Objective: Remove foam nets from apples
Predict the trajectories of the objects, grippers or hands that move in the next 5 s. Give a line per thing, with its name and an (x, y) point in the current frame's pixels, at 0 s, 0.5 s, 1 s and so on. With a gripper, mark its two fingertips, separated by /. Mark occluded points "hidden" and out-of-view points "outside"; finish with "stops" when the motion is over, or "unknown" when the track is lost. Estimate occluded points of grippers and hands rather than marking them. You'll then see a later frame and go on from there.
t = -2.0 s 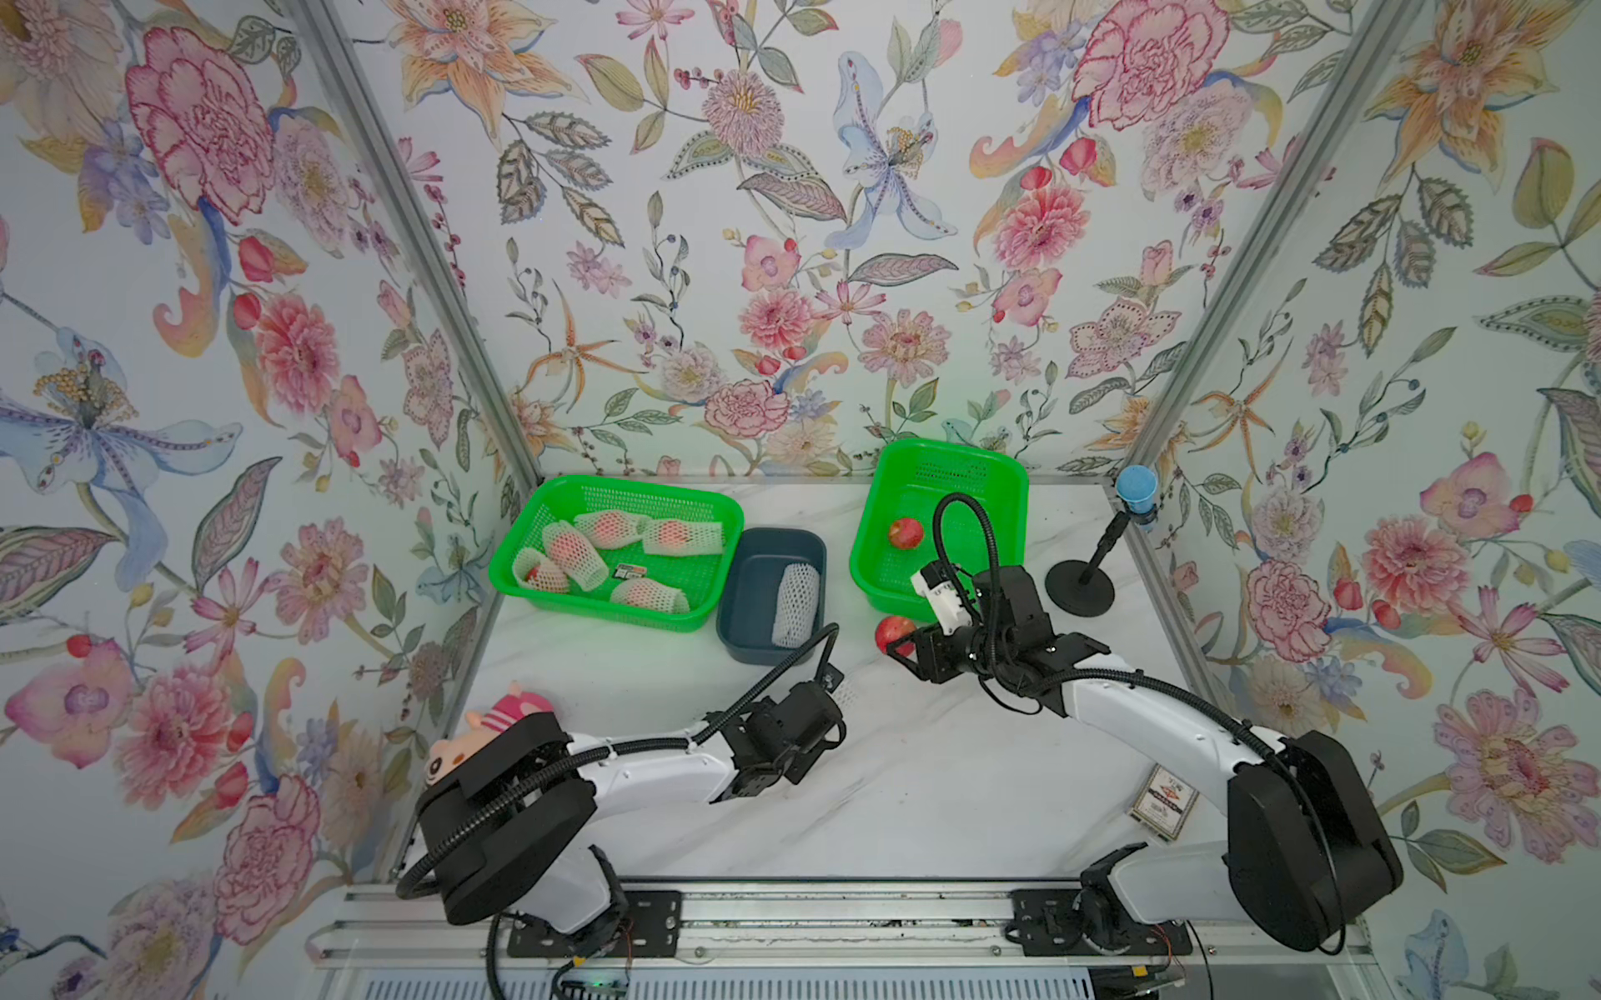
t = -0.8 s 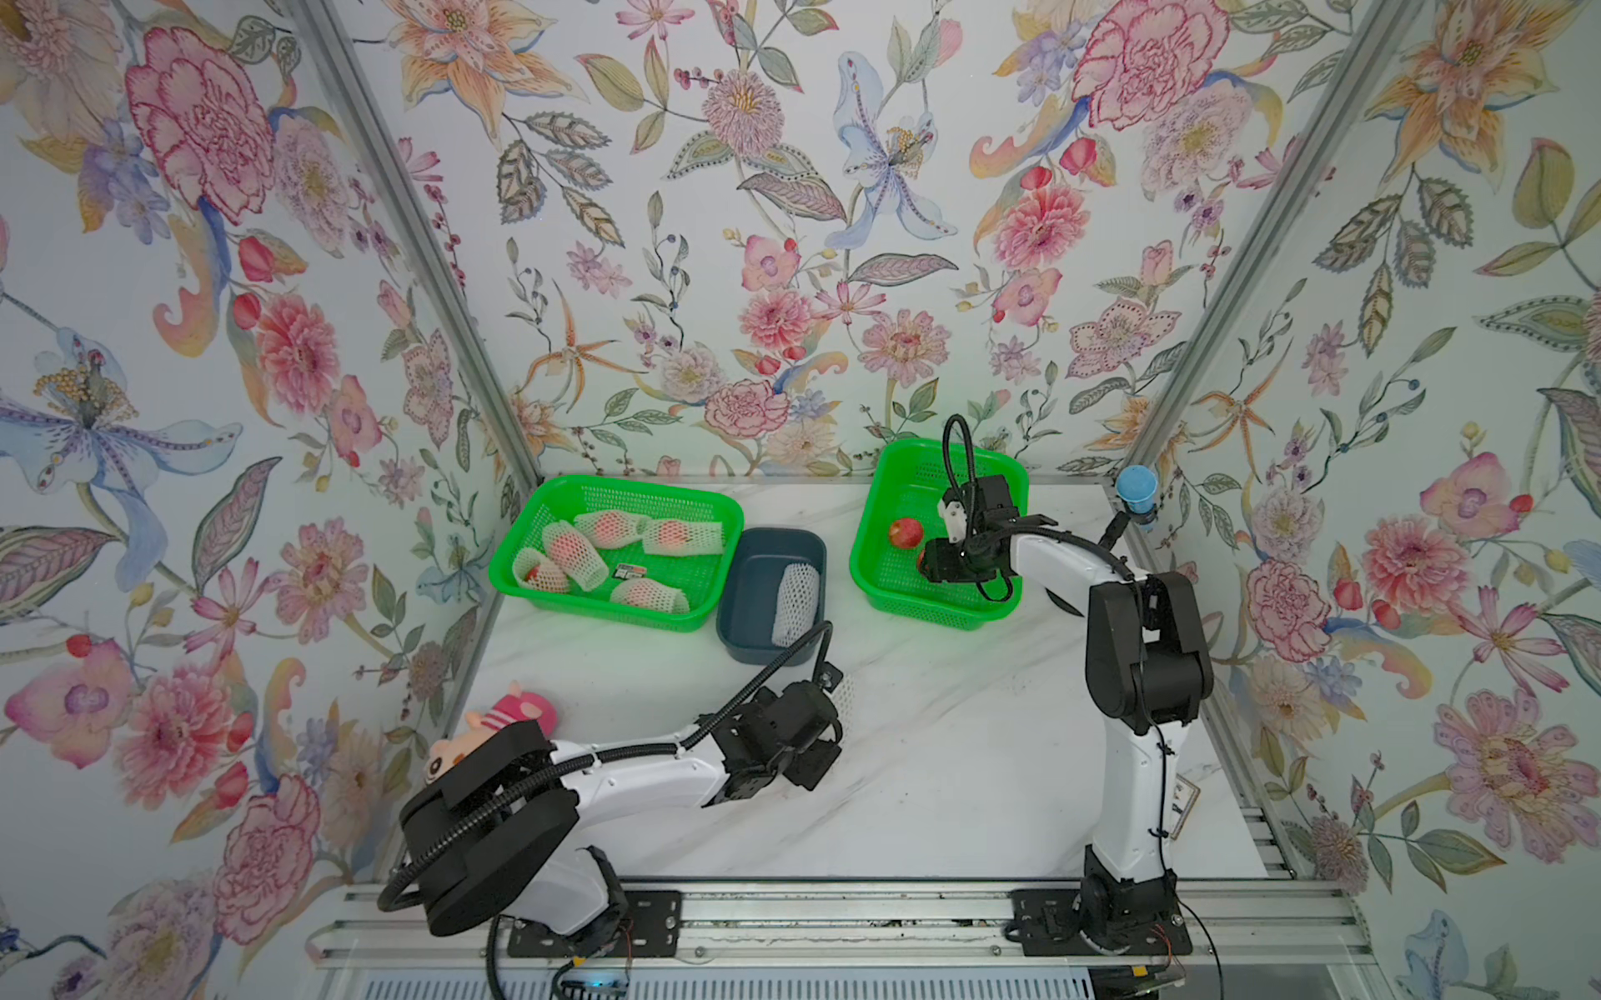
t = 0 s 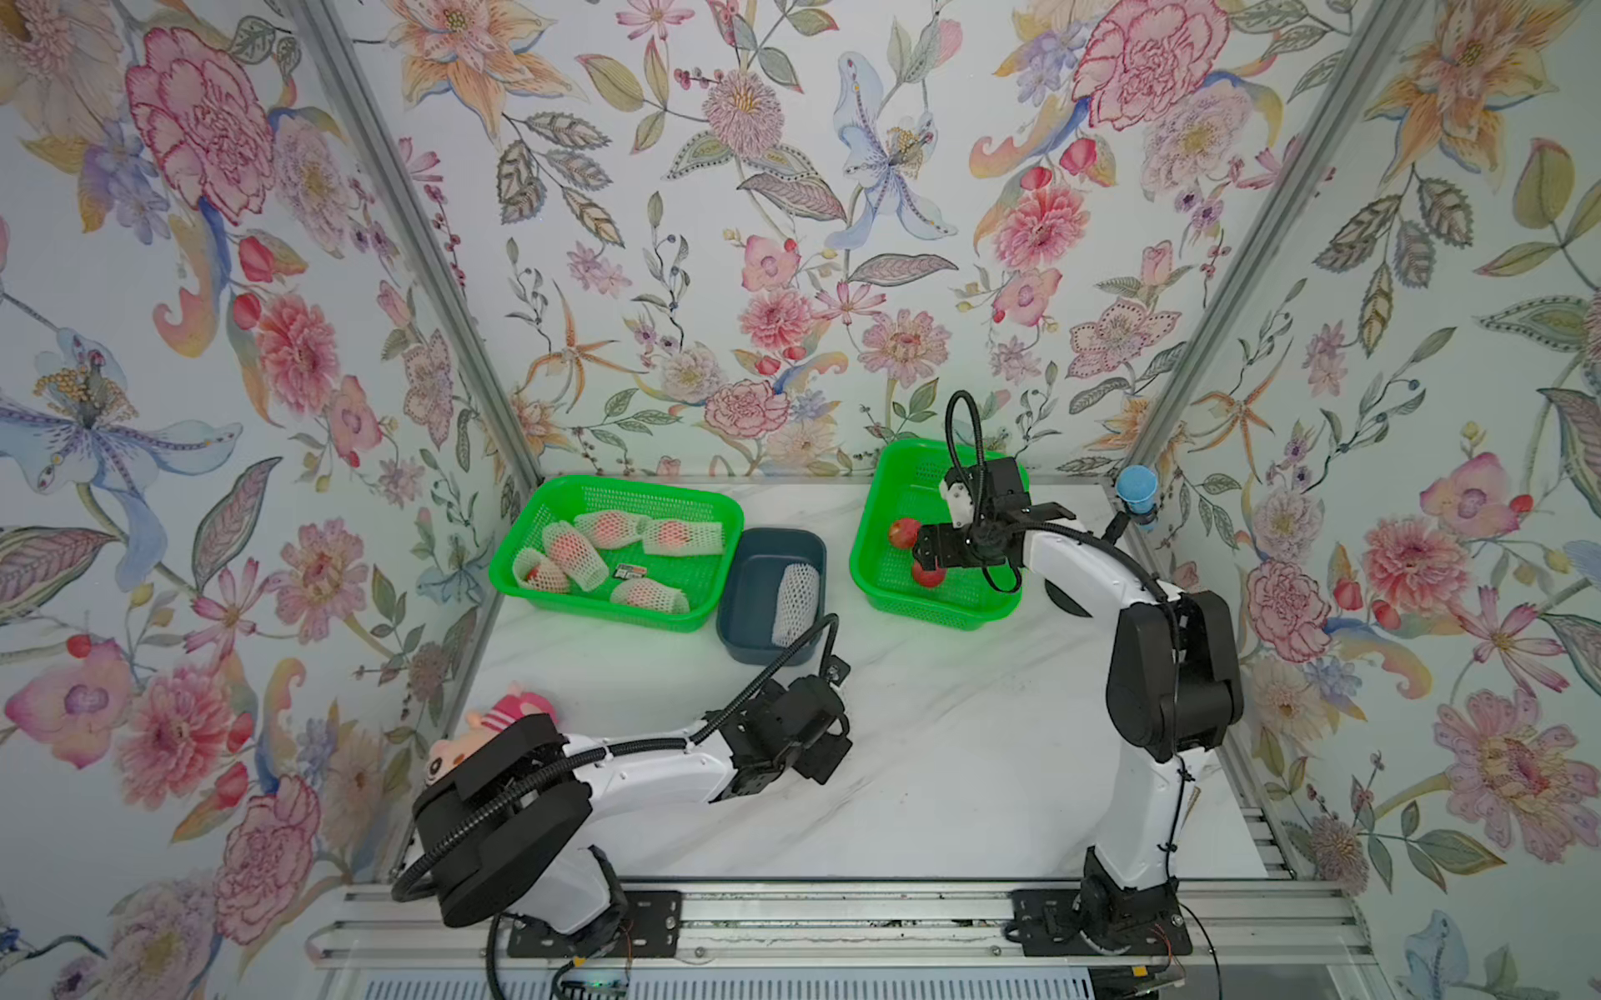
white foam net: hidden hidden hidden (812, 610) (801, 612) (790, 615) (775, 615) stops
robot's left gripper: (788, 699)/(838, 739) (816, 710)/(826, 718) (821, 698)/(823, 700) (790, 629)/(792, 630) (769, 593)/(774, 595) (756, 588)/(809, 615) (741, 582)/(796, 603) (700, 578)/(758, 598) (677, 564)/(737, 581) (636, 545)/(692, 543) (651, 580)/(687, 574)
robot's right gripper: (915, 553)/(961, 550) (916, 592)/(965, 583) (906, 617)/(955, 602) (891, 635)/(939, 617) (878, 642)/(925, 622) (871, 650)/(918, 630) (868, 647)/(914, 628) (864, 650)/(909, 629) (860, 653)/(905, 632) (835, 677)/(878, 645) (834, 679)/(877, 645)

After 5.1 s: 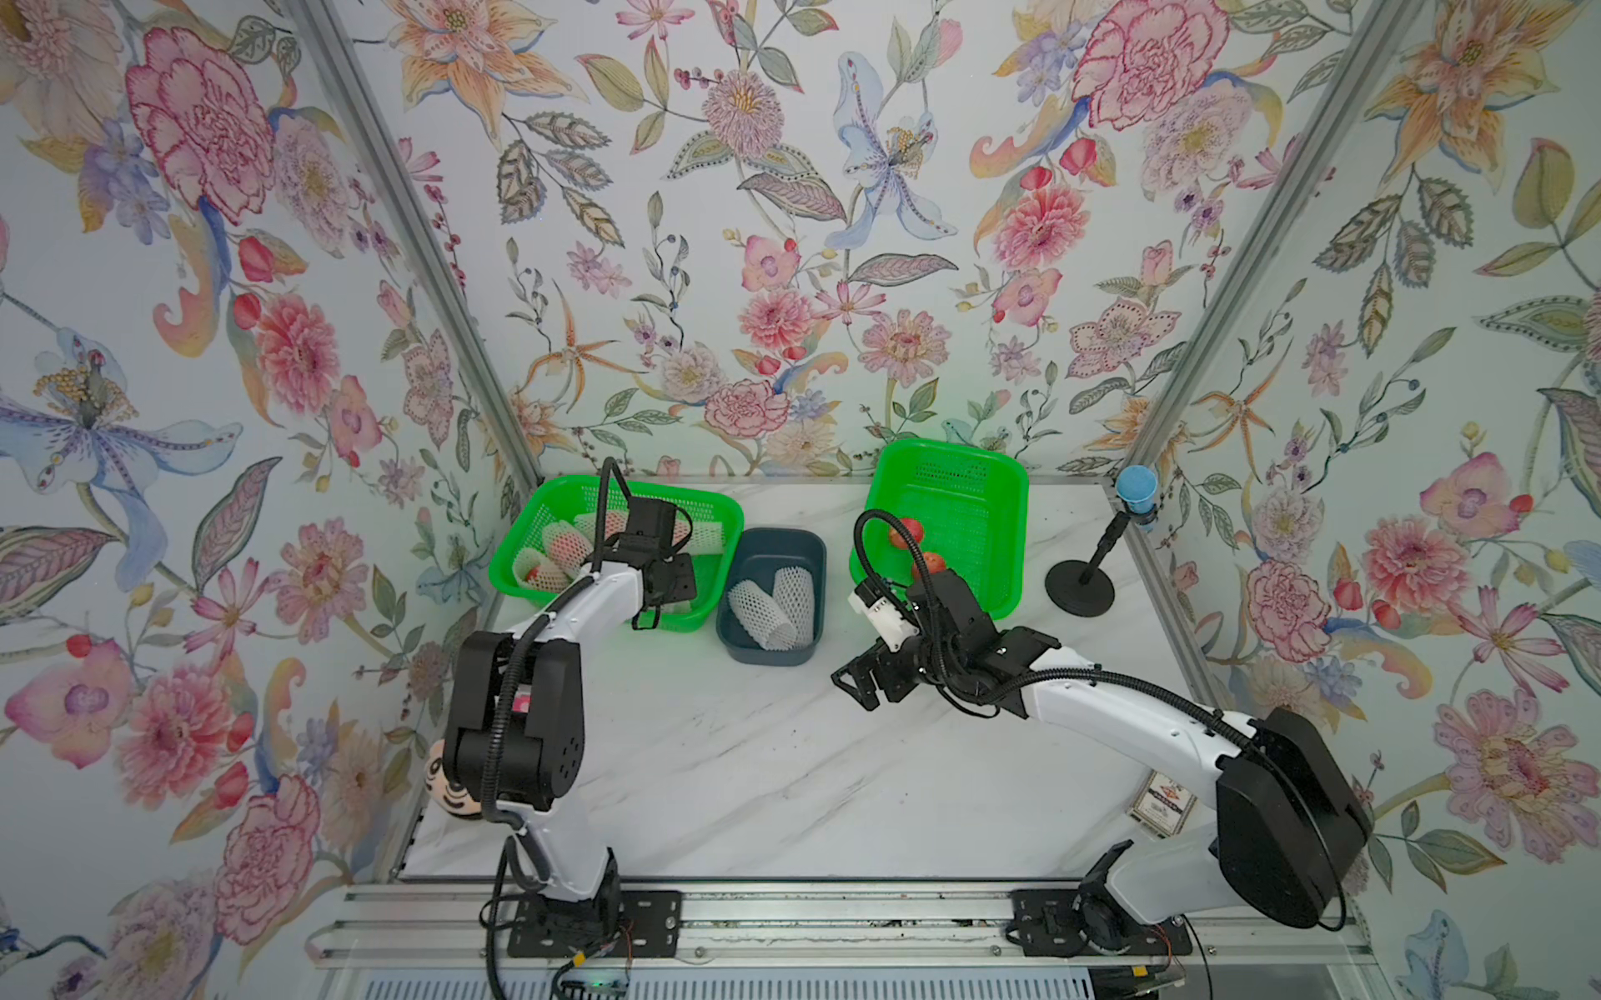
red apple: hidden hidden (657, 594) (659, 595) (662, 594) (670, 589) (683, 584) (732, 599) (819, 662) (843, 722) (838, 756)
white foam net: hidden hidden (659, 595) (662, 596) (664, 596) (673, 592) (687, 586) (737, 604) (823, 670) (844, 732) (839, 769)
robot's left gripper: (654, 585)/(684, 580) (665, 592)/(666, 591) (655, 578)/(656, 578) (633, 588)/(671, 576) (646, 578)/(648, 577) (645, 567)/(646, 566) (647, 549)/(648, 549) (726, 553)/(727, 553) (829, 643)/(830, 644) (854, 704)/(855, 705) (823, 706)/(852, 743)
robot's right gripper: (834, 679)/(877, 645) (837, 681)/(879, 646) (837, 679)/(879, 644) (837, 679)/(879, 644) (837, 679)/(879, 644) (837, 679)/(879, 644) (839, 676)/(882, 642) (870, 648)/(917, 627) (927, 640)/(975, 634) (931, 662)/(978, 658) (911, 672)/(957, 666)

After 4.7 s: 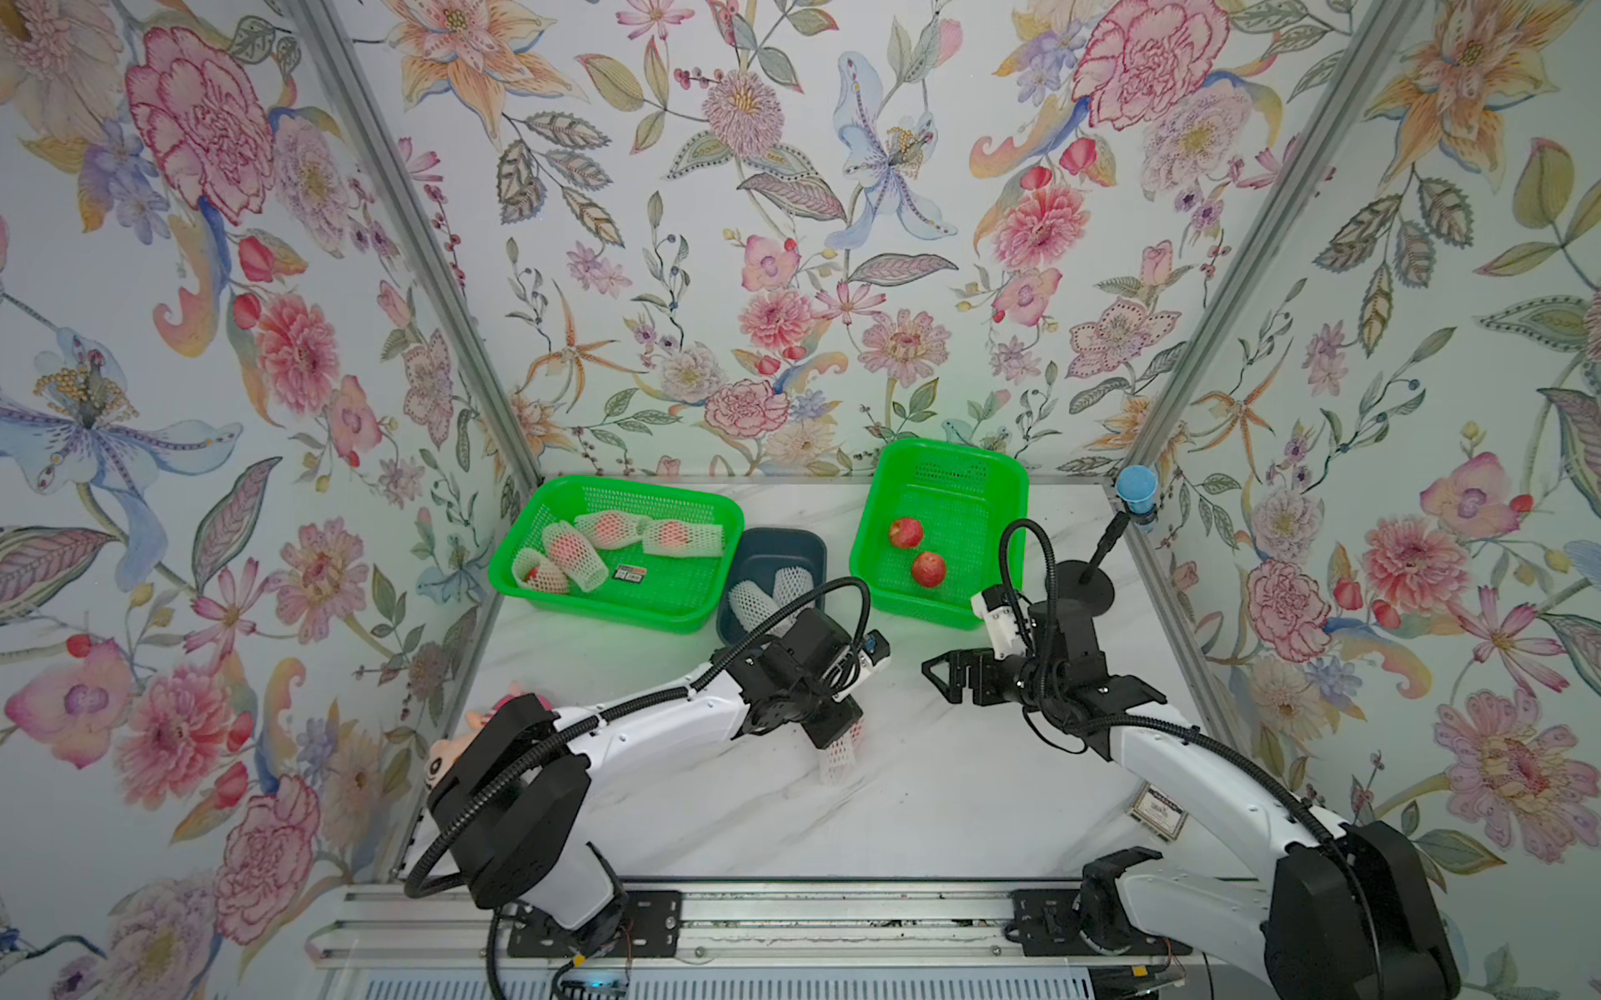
robot's left gripper: (851, 710)/(853, 712) (809, 698)/(852, 747) (813, 734)/(856, 780) (815, 779)/(839, 800) (776, 729)/(811, 758) (764, 686)/(814, 733) (777, 707)/(823, 752) (800, 746)/(816, 761) (794, 757)/(809, 771) stops
robot's right gripper: (924, 668)/(970, 663) (906, 673)/(951, 666) (897, 681)/(940, 671) (890, 683)/(932, 672) (882, 691)/(923, 678) (882, 694)/(922, 682) (880, 702)/(902, 694) (876, 717)/(889, 711) (865, 738)/(875, 730) (857, 759)/(867, 748) (845, 768)/(856, 752)

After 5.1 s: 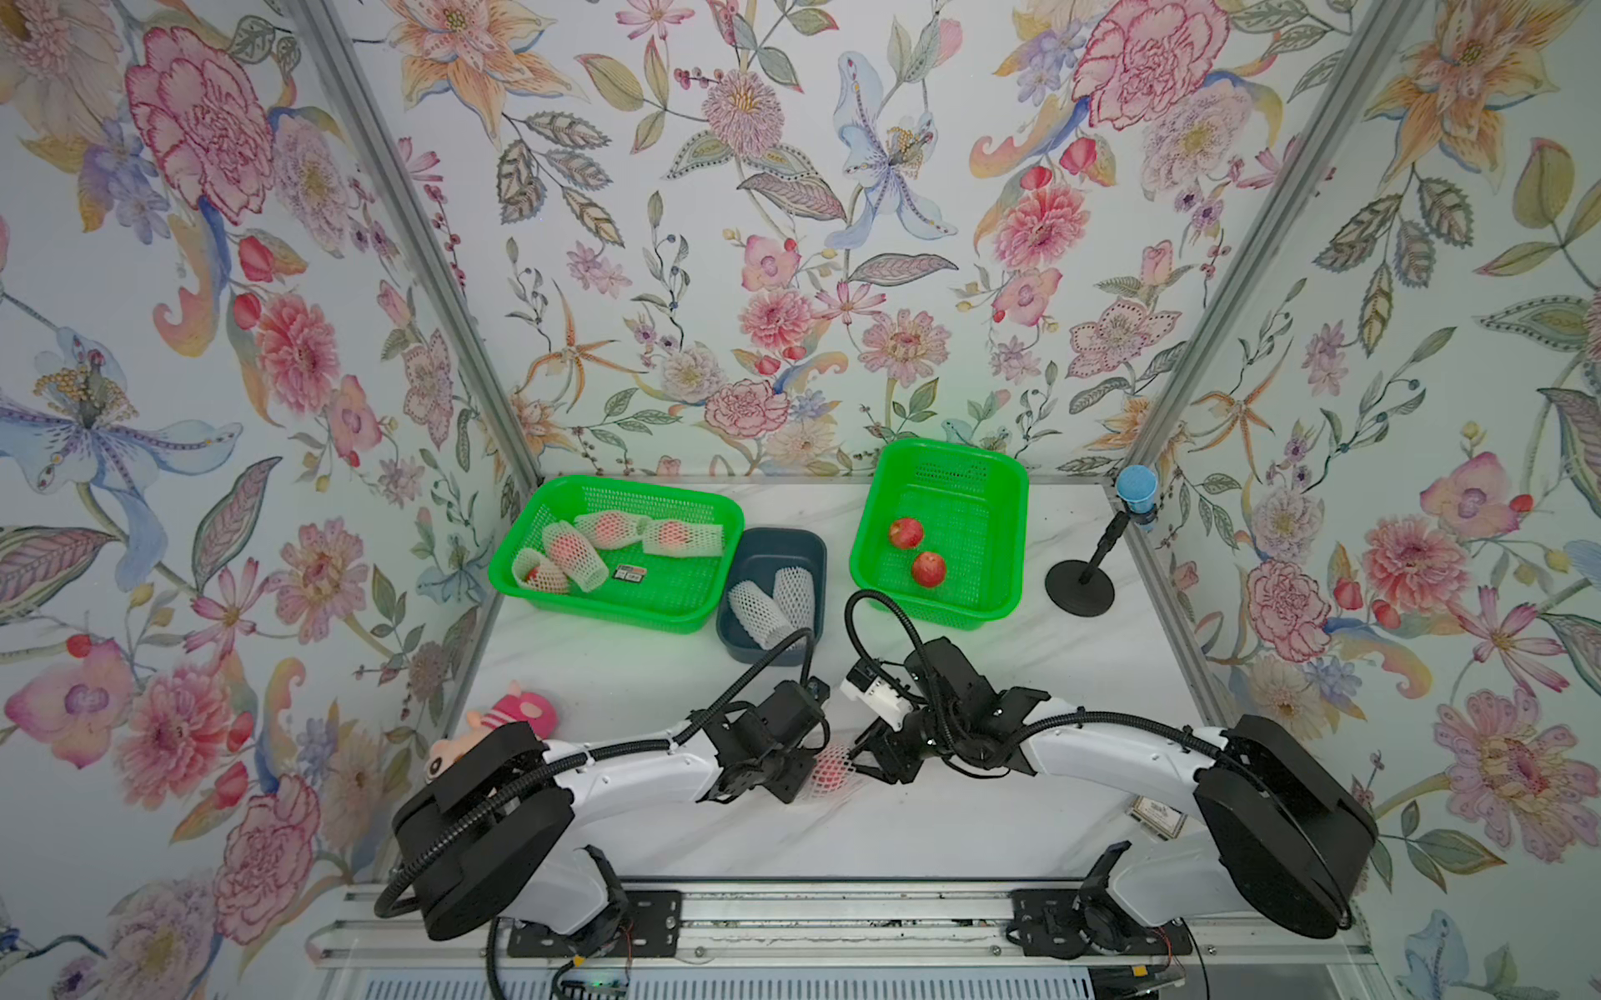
red apple: (833, 767) (837, 766) (841, 763) (846, 752) (857, 740) (873, 727) (888, 715) stops
white foam net: (828, 770) (825, 773) (823, 774) (823, 767) (827, 759) (834, 748) (841, 737) (808, 743) (805, 690) (806, 609) (791, 594)
robot's left gripper: (786, 754)/(803, 766) (786, 752)/(802, 765) (783, 752)/(799, 764) (776, 750)/(792, 761) (773, 743)/(789, 754) (771, 739)/(792, 753) (762, 732)/(807, 763) (786, 737)/(787, 739) (785, 705)/(786, 706) (764, 606)/(766, 607) (764, 561)/(765, 561)
robot's right gripper: (845, 764)/(858, 747) (843, 761)/(854, 745) (819, 770)/(837, 741) (817, 759)/(834, 735) (855, 735)/(871, 719) (877, 721)/(905, 706) (874, 716)/(911, 698) (876, 707)/(915, 687) (879, 699)/(920, 681) stops

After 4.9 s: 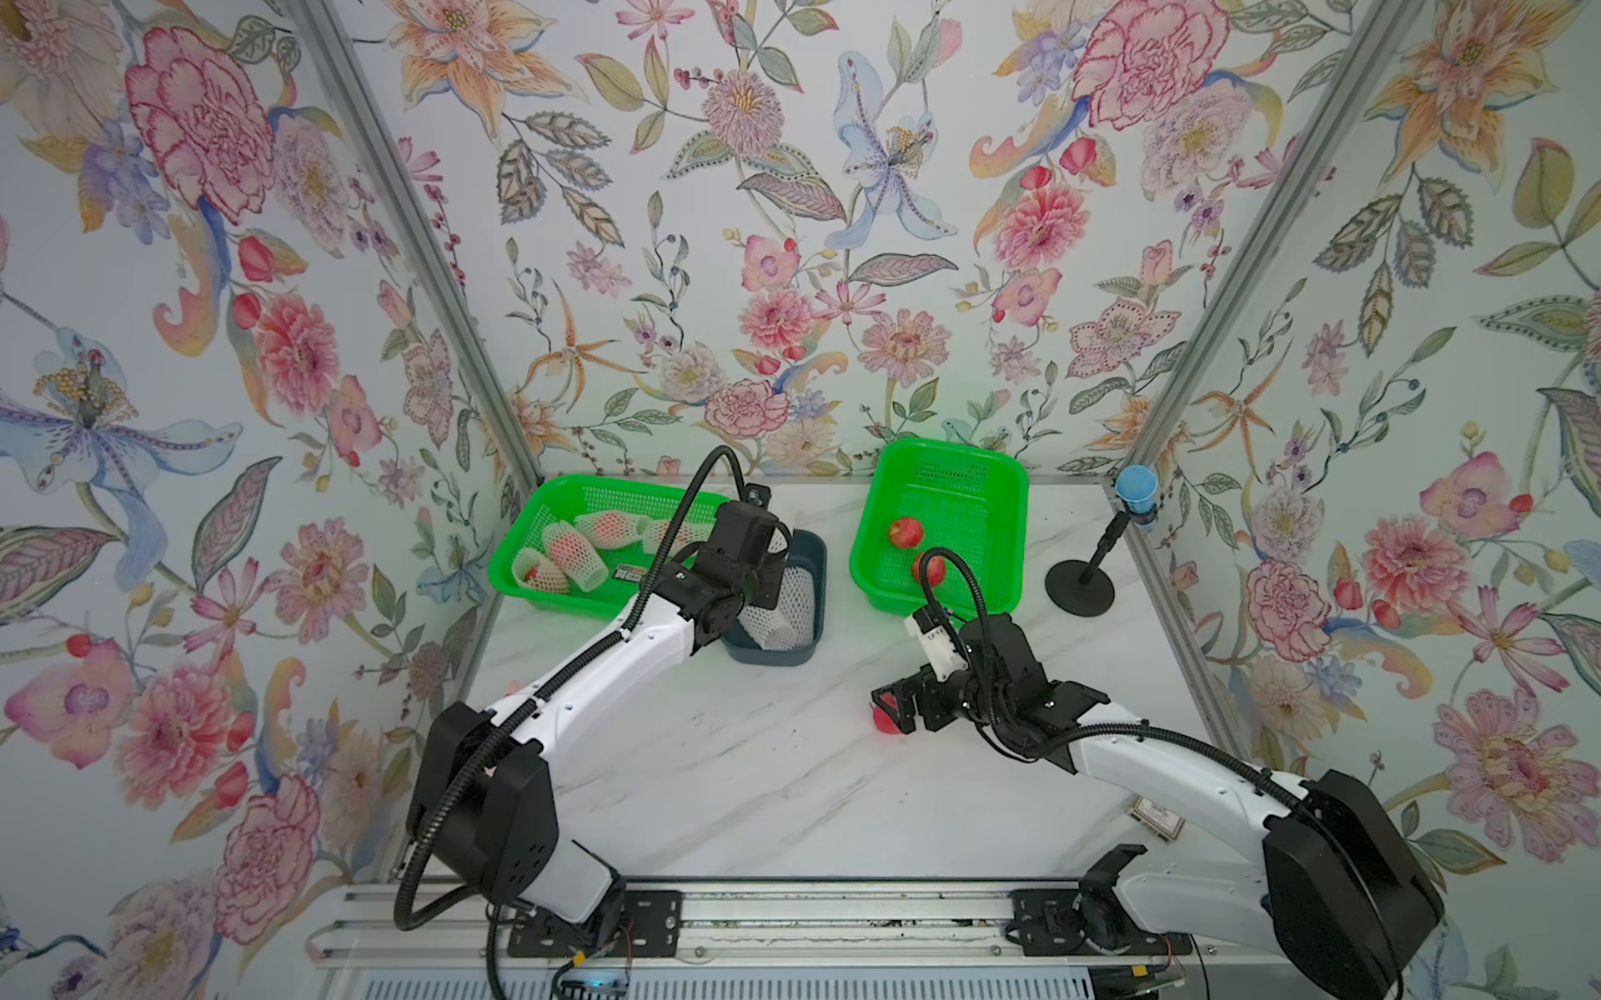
red apple: (888, 715) (888, 715) (888, 715) (888, 715) (888, 715) (888, 715) (888, 715) (883, 717) (881, 702) (913, 607) (942, 552)
robot's left gripper: (756, 562)/(757, 563) (783, 577)/(784, 577) (770, 592)/(805, 593) (749, 580)/(808, 582) (732, 577)/(792, 580) (706, 589)/(767, 595) (707, 576)/(771, 584) (697, 588)/(762, 597) (707, 588)/(769, 601) (724, 607)/(782, 625) (720, 612)/(779, 631)
robot's right gripper: (875, 696)/(921, 673) (879, 702)/(925, 679) (881, 701)/(927, 678) (881, 702)/(927, 679) (881, 705)/(927, 682) (880, 711)/(927, 690) (879, 725)/(926, 704) (868, 724)/(901, 707) (865, 704)/(891, 690) (897, 606)/(926, 596) (934, 543)/(964, 540)

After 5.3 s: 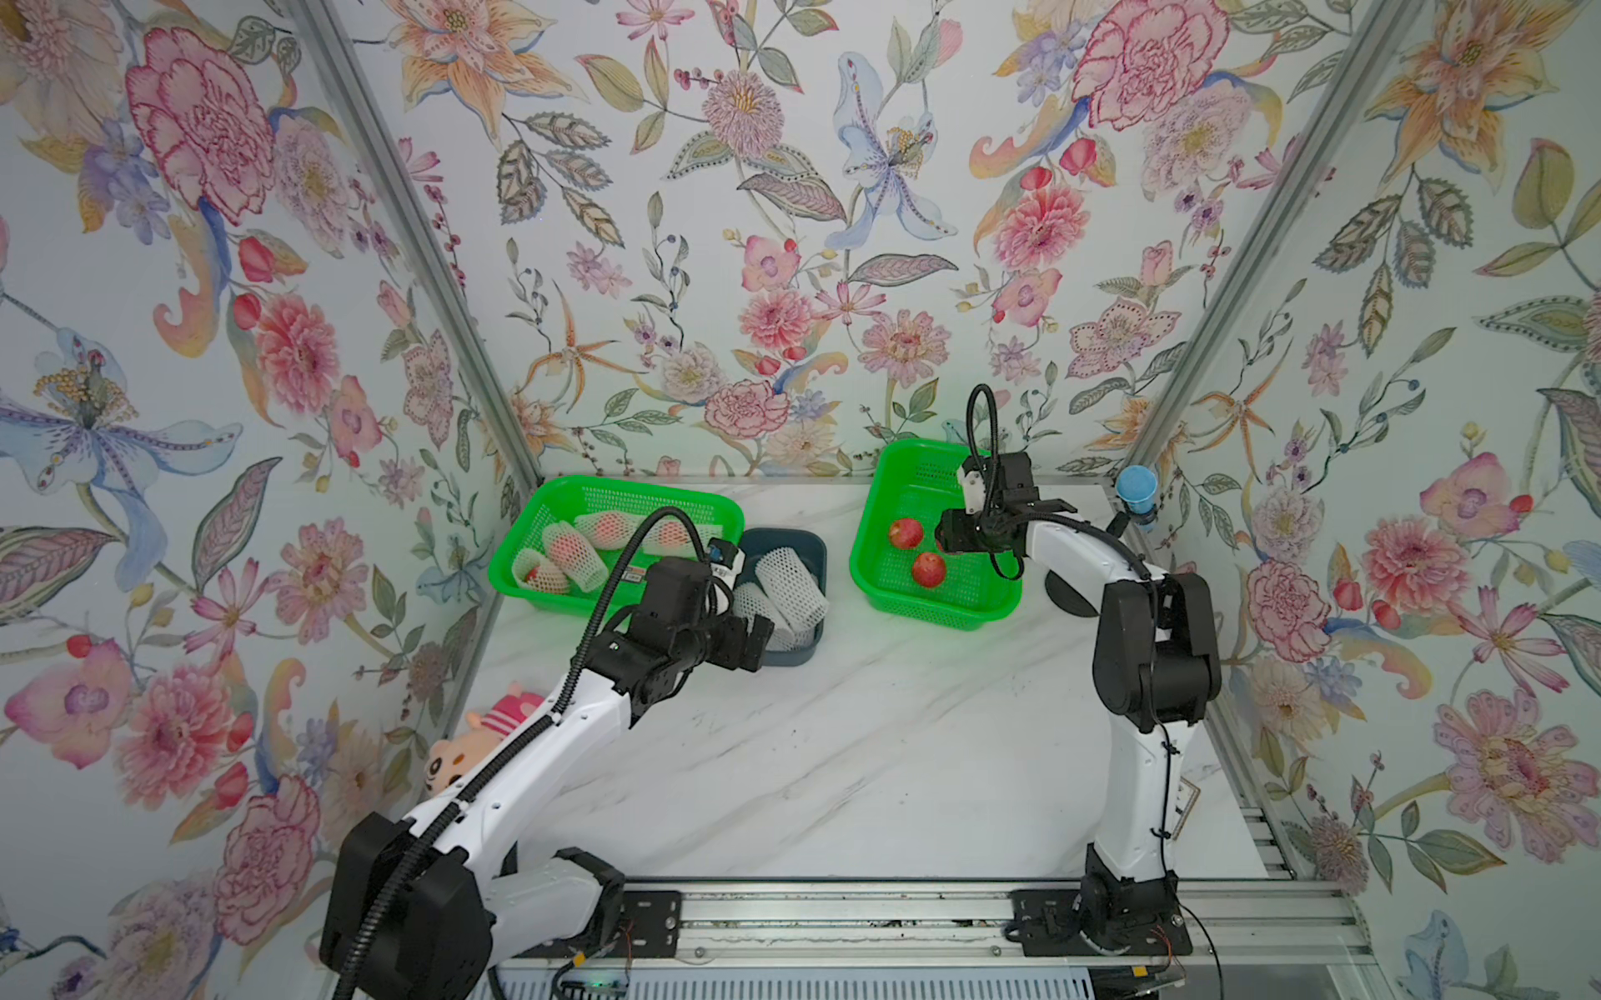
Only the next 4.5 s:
red apple: (670, 535) (670, 535) (670, 535) (670, 535) hidden hidden hidden (680, 542) (713, 579) (751, 672)
white foam net: (683, 537) (683, 537) (683, 537) (683, 537) (683, 537) (683, 537) (685, 540) (687, 544) (721, 583) (758, 677)
robot's left gripper: (710, 608)/(771, 626) (653, 586)/(716, 584) (617, 571)/(672, 556) (640, 539)/(681, 527) (653, 533)/(684, 521) (662, 531)/(674, 526) (665, 534)/(667, 533) (661, 528)/(663, 528) (698, 549)/(700, 549) (744, 672)/(745, 672)
robot's right gripper: (938, 532)/(966, 532) (932, 529)/(961, 529) (926, 535)/(966, 536) (932, 508)/(983, 506) (946, 527)/(1003, 515) (964, 553)/(1024, 538) (917, 591)/(967, 565) (879, 624)/(927, 594) (859, 626)/(906, 594) (832, 691)/(871, 649)

